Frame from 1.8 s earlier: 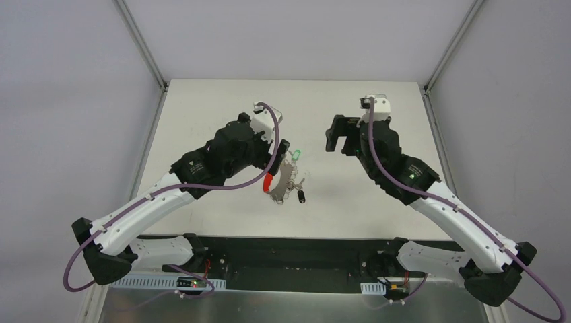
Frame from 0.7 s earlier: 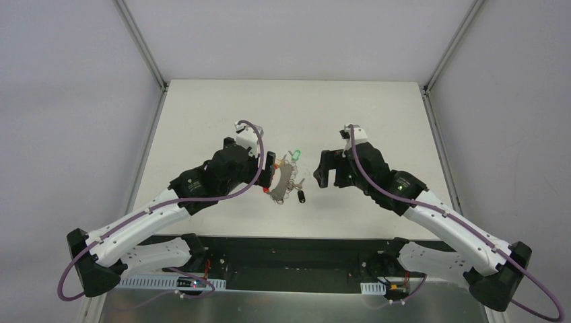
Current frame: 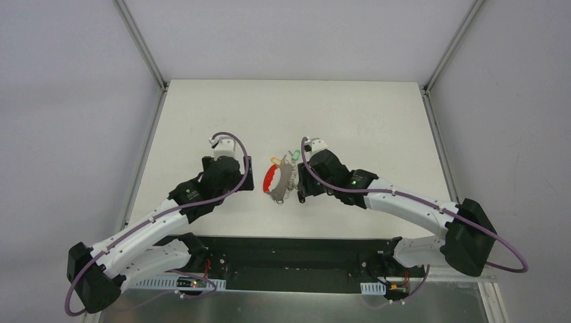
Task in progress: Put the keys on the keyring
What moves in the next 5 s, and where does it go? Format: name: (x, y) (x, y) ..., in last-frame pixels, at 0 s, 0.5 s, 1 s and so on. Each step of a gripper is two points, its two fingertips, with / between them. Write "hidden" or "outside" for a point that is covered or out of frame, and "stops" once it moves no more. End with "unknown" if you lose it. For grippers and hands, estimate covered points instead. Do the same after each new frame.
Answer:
robot's right gripper: (299, 186)/(309, 183) (289, 193)/(297, 190) (290, 193)/(295, 192) (288, 187)/(292, 186) (288, 188)/(291, 187) (287, 188)/(288, 188) (286, 189)/(286, 189) (279, 193)/(285, 191) (270, 199)/(280, 198) (273, 197)/(282, 196) (276, 191)/(285, 191)

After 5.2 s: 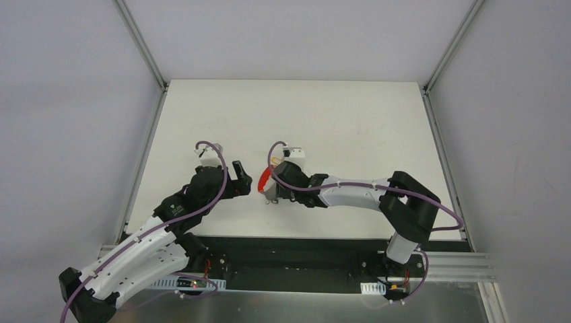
metal keyring holder with red handle: (273, 181) (273, 181) (273, 181) (273, 181) (272, 183) (272, 190) (281, 207) (287, 217) (289, 214) (289, 211) (287, 207)
robot's left gripper: (227, 180)/(250, 179) (227, 181)/(251, 179) (227, 181)/(251, 179) (228, 181)/(251, 180) (228, 181)/(251, 179) (231, 181)/(253, 180) (252, 183)/(270, 188) (271, 192)/(281, 205) (283, 198)/(289, 214) (282, 198)/(289, 213) (282, 202)/(286, 207)
robot's right gripper: (278, 188)/(286, 188) (277, 186)/(285, 186) (276, 186)/(284, 186) (279, 186)/(287, 186) (281, 188)/(283, 188) (282, 191)/(282, 191) (290, 195)/(290, 195) (290, 199)/(290, 199) (292, 195)/(292, 195) (293, 191)/(293, 191) (294, 190)/(294, 190)

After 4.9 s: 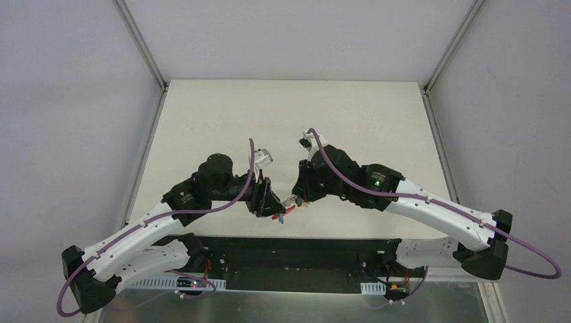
metal keyring holder with red handle: (286, 207) (290, 206) (287, 205) (286, 208) (285, 206) (283, 184) (284, 169) (285, 161) (286, 161) stops
robot's left gripper: (282, 202)/(287, 209) (283, 201)/(283, 201) (278, 202)/(278, 202) (278, 206)/(278, 206) (277, 204)/(277, 204) (268, 186)/(268, 186) (269, 175)/(269, 175) (268, 169)/(268, 169) (271, 170)/(271, 170) stops
robot's right gripper: (294, 190)/(294, 190) (294, 191)/(294, 191) (294, 196)/(297, 194) (299, 201)/(308, 195) (286, 208)/(294, 203) (281, 189)/(289, 188) (275, 171)/(281, 174) (273, 163)/(277, 167) (275, 160)/(279, 163) (279, 158)/(280, 160) (283, 164)/(283, 164)

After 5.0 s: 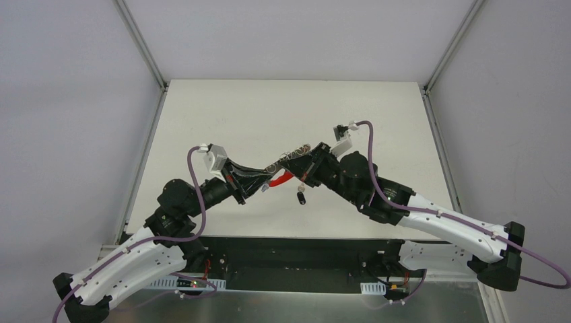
metal keyring holder with red handle: (286, 165) (285, 188) (282, 206) (282, 212) (283, 207) (283, 205) (284, 206) (283, 208) (286, 210) (293, 211) (292, 212)
robot's left gripper: (271, 172)/(271, 172) (270, 176)/(271, 179) (270, 177)/(273, 183) (282, 183)/(283, 192) (289, 189)/(289, 195) (288, 193)/(288, 197) (292, 193)/(292, 197) stops
robot's right gripper: (282, 163)/(282, 163) (293, 178)/(293, 178) (297, 198)/(297, 198) (296, 202)/(296, 202) (296, 199)/(296, 199) stops

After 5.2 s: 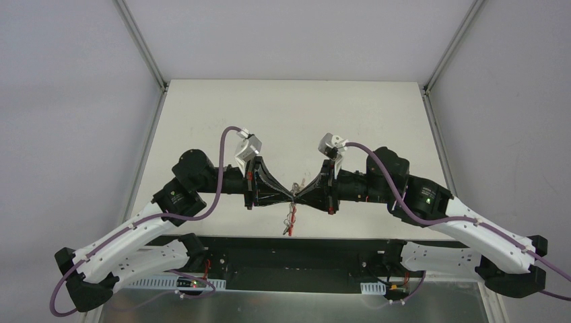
metal keyring holder with red handle: (292, 212) (292, 211) (292, 215) (290, 217) (285, 222) (283, 205) (280, 193) (280, 203) (274, 206) (278, 206) (279, 206)
robot's left gripper: (294, 197)/(294, 197) (297, 199)/(296, 200) (293, 199)/(293, 199) (288, 202)/(288, 202) (281, 201)/(281, 201) (272, 183)/(272, 183) (272, 181)/(272, 181) (274, 190)/(274, 190) stops
robot's right gripper: (294, 198)/(294, 198) (296, 199)/(296, 199) (294, 199)/(294, 198) (298, 202)/(301, 192) (300, 192)/(307, 181) (307, 190)/(319, 185) (308, 195)/(320, 193) (307, 193)/(317, 194) (300, 188)/(306, 190) stops

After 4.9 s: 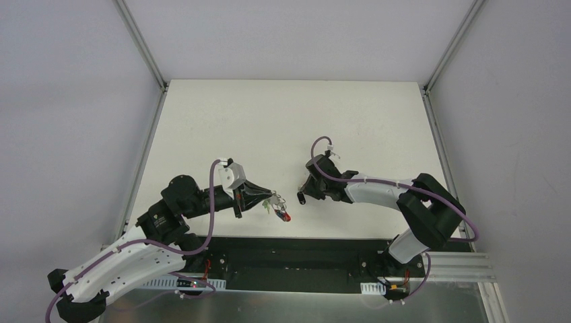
metal keyring holder with red handle: (279, 206) (279, 206) (278, 209) (280, 217) (282, 226) (282, 233) stops
key with black tag: (301, 192) (302, 192) (304, 189) (313, 183) (312, 195) (306, 212) (304, 225) (297, 227) (292, 225) stops
robot's left gripper: (273, 192)/(273, 192) (273, 193)/(273, 193) (274, 195)/(274, 195) (276, 202)/(276, 202) (280, 209)/(280, 209) (282, 223)/(282, 223) stops
robot's right gripper: (302, 189)/(305, 191) (304, 190)/(304, 190) (307, 185)/(307, 185) (319, 175)/(319, 175) (313, 187)/(313, 187) (308, 207)/(308, 207) (305, 220)/(305, 220) (297, 221)/(297, 221) (292, 218)/(292, 218) (288, 218)/(288, 218) (286, 215)/(286, 215)

